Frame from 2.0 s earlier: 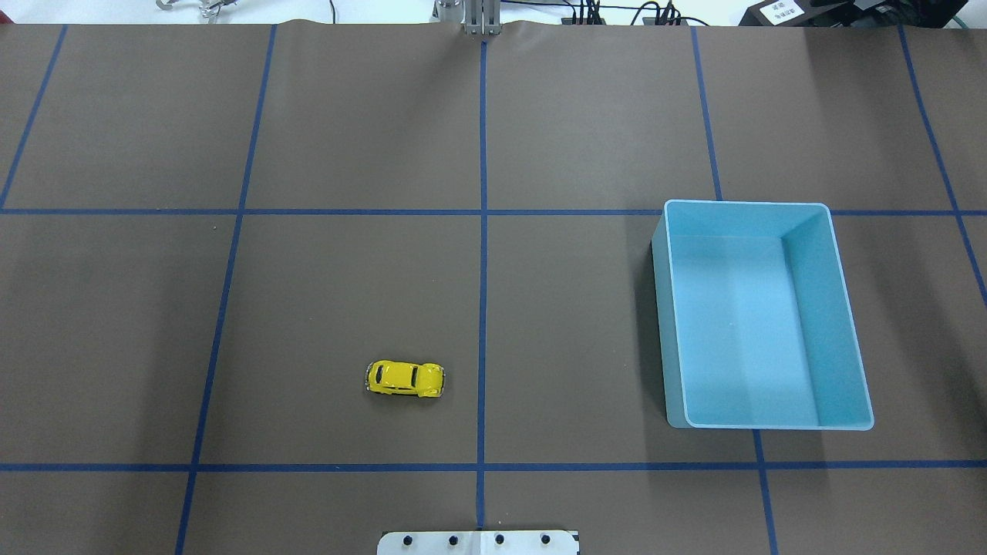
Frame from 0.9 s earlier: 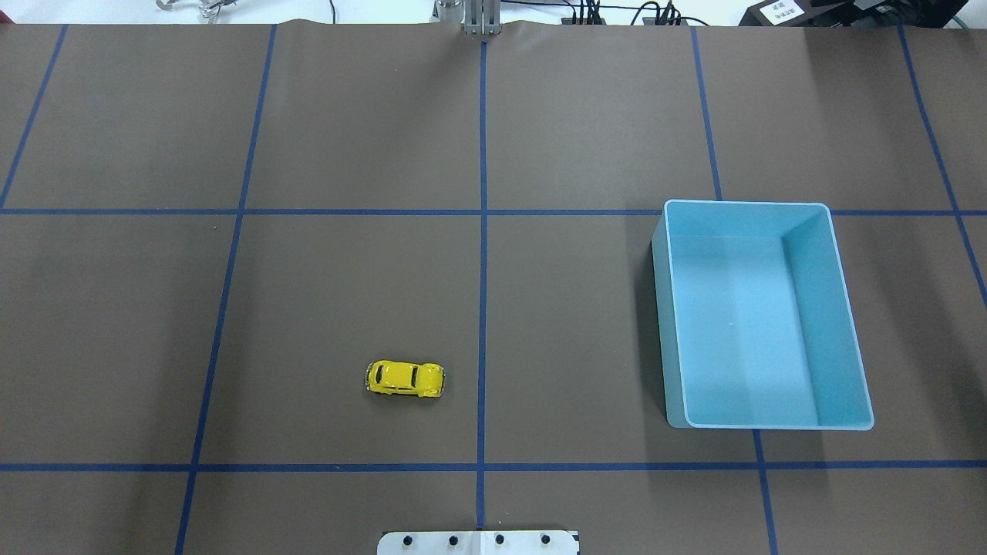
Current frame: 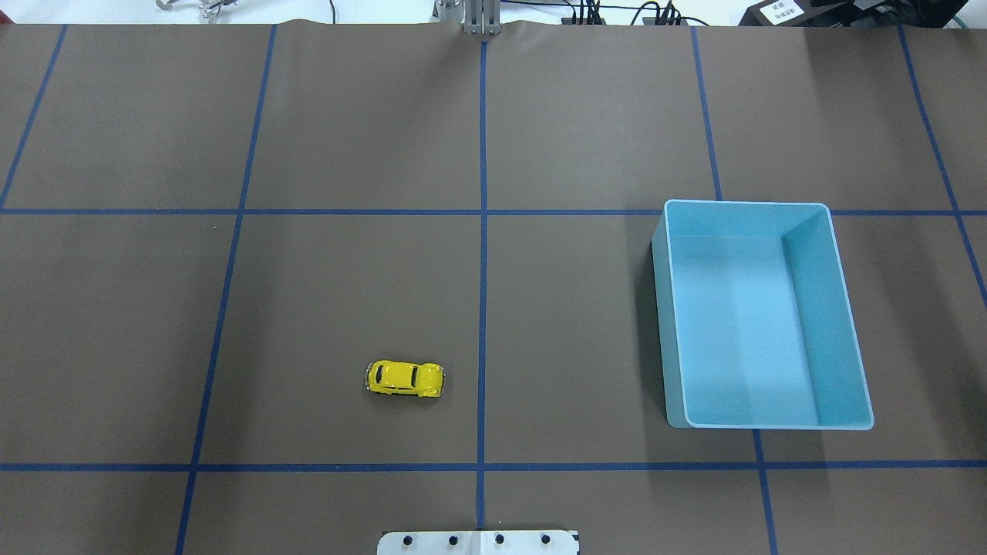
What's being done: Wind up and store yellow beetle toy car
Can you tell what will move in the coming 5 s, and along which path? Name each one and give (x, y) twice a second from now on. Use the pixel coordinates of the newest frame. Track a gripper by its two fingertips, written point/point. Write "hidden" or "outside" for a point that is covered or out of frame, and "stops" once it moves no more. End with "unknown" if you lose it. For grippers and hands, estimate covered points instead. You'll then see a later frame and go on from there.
robot's left gripper: outside outside (45, 230)/(81, 271) (182, 255)/(205, 308) (270, 254)/(280, 318) (351, 256)/(352, 319) (405, 311)/(406, 371) (429, 340)/(430, 400) (427, 343)/(427, 402) (426, 347)/(426, 406) (429, 352)/(428, 411)

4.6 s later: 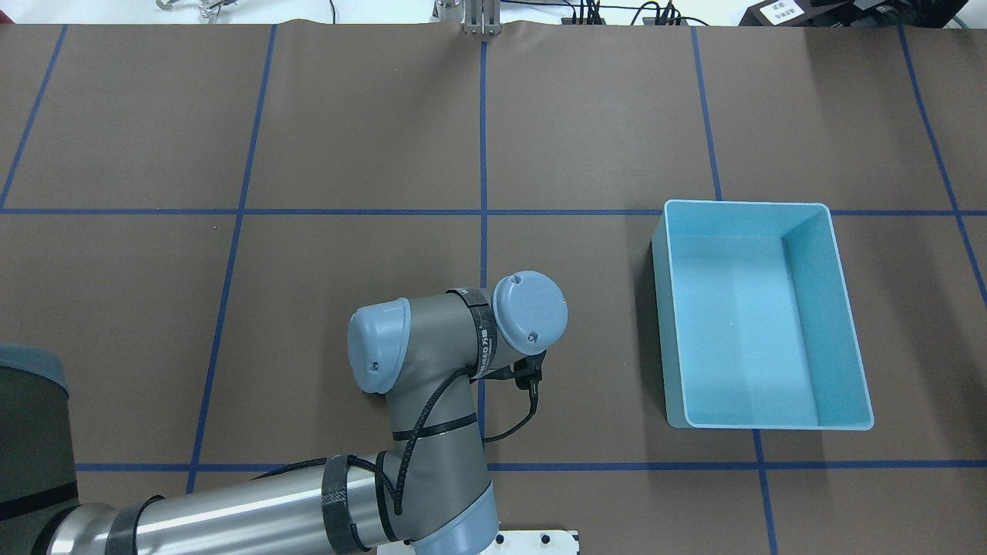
yellow beetle toy car: hidden hidden hidden hidden hidden hidden (279, 265) (250, 267) (242, 272) (237, 277) (233, 281)
robot's left gripper: (427, 348)/(426, 407) (429, 352)/(428, 411) (429, 353)/(428, 410) (428, 362)/(427, 400) (420, 345)/(420, 378) (331, 272)/(332, 305) (300, 250)/(298, 281) (276, 256)/(270, 287) (256, 251)/(250, 281) (254, 262)/(250, 291) (257, 270)/(251, 298)

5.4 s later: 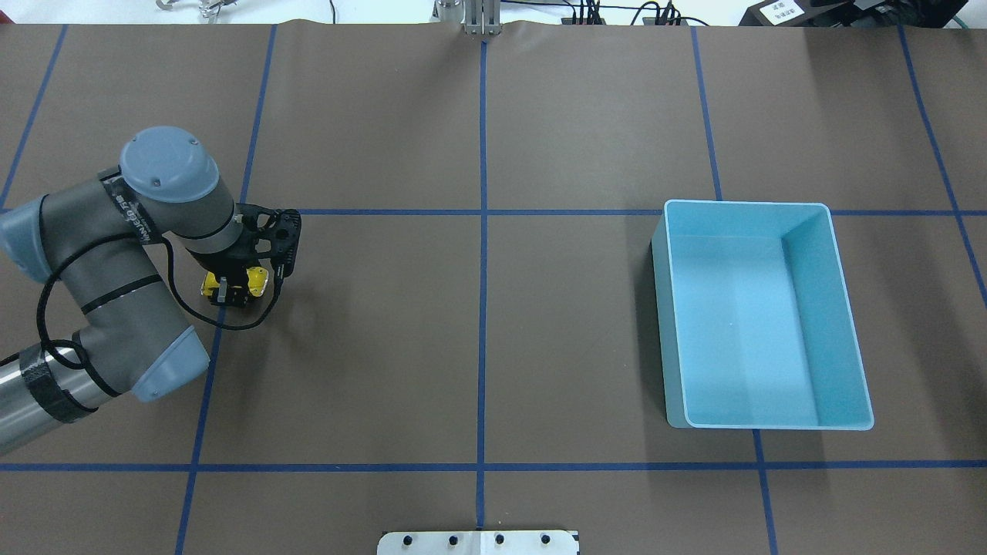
yellow beetle toy car: (234, 281) (225, 286) (215, 293) (205, 301) (191, 302) (178, 302) (165, 305) (151, 307) (135, 311) (154, 298) (185, 280)
robot's left gripper: (258, 270)/(251, 299) (249, 279)/(242, 307) (242, 286)/(234, 314) (230, 293)/(222, 322) (216, 292)/(208, 321) (206, 292)/(197, 321) (192, 297)/(183, 327) (179, 299)/(170, 329) (164, 301)/(155, 331) (152, 300)/(143, 331) (170, 278)/(163, 308)

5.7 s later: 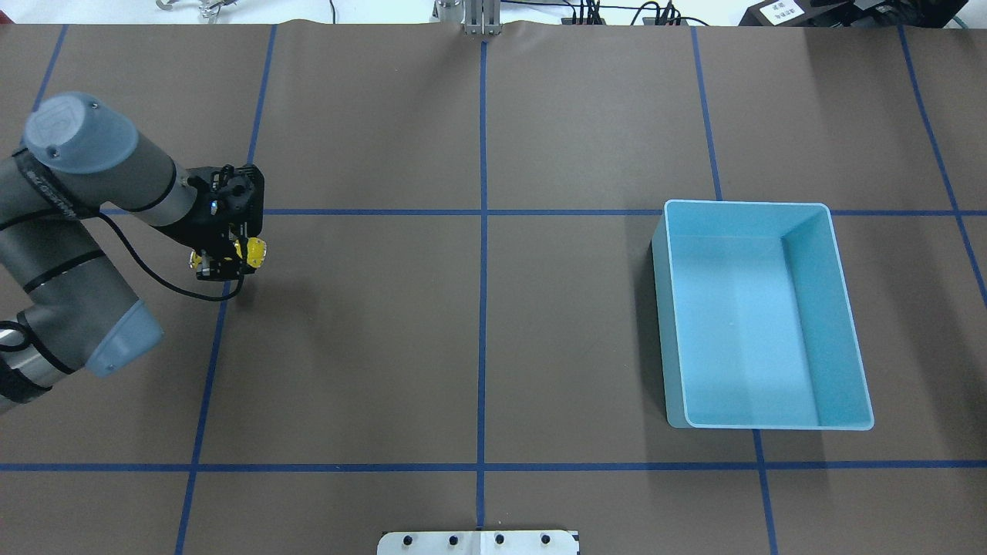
yellow beetle toy car: (228, 254) (258, 278) (264, 291) (257, 293) (249, 294) (241, 296) (233, 298) (225, 300) (214, 303) (199, 305) (189, 305)
robot's left gripper: (253, 242)/(251, 271) (291, 272)/(290, 301) (295, 277)/(291, 306) (280, 282)/(276, 312) (275, 284)/(271, 314) (267, 286)/(261, 316) (259, 289)/(253, 319) (251, 292)/(245, 322) (244, 293)/(237, 323) (228, 295)/(221, 326) (216, 297)/(210, 327)

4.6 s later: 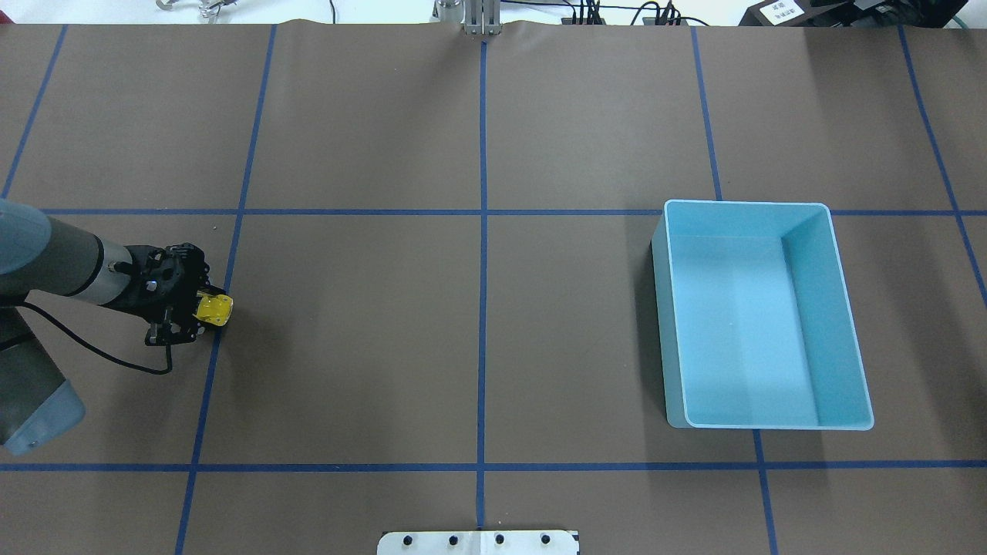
yellow beetle toy car: (197, 305) (188, 306) (172, 307) (155, 307) (142, 307) (136, 307) (191, 315) (362, 351) (511, 383) (588, 401) (618, 409)
robot's left gripper: (226, 296)/(220, 326) (215, 297)/(209, 327) (199, 297)/(193, 327) (184, 297)/(177, 328) (168, 298)/(160, 328) (156, 294)/(147, 324) (137, 268)/(124, 320) (113, 255)/(104, 309) (42, 261)/(48, 311) outside outside

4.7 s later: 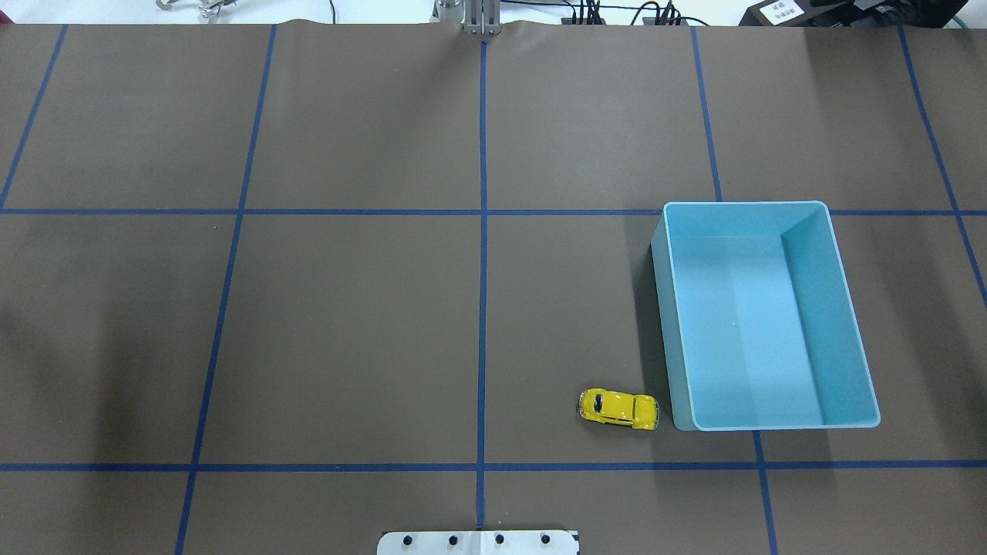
robot's right gripper: outside outside outside (981, 155)/outside (925, 156)/outside (814, 215)/(870, 184) (708, 322)/(741, 255) (676, 374)/(684, 300) (624, 403)/(628, 334) (611, 424)/(612, 359) (613, 441)/(613, 377)

